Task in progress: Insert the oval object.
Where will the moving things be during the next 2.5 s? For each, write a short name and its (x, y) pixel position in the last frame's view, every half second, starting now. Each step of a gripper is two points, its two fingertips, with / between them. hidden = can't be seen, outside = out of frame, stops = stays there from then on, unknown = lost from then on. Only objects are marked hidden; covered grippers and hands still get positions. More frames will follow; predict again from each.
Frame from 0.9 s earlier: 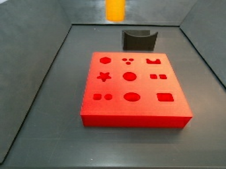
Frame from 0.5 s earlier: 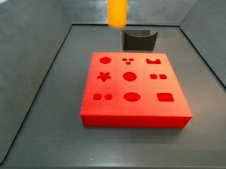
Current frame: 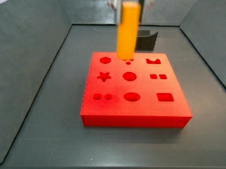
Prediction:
orange oval peg: (128, 31) (139, 63) (139, 69) (139, 75) (132, 81) (134, 89)
robot gripper: (119, 24)/(140, 23) (130, 59)/(152, 56) (130, 66)/(152, 62) (131, 73)/(152, 69) (124, 80)/(145, 76) (126, 89)/(146, 85)

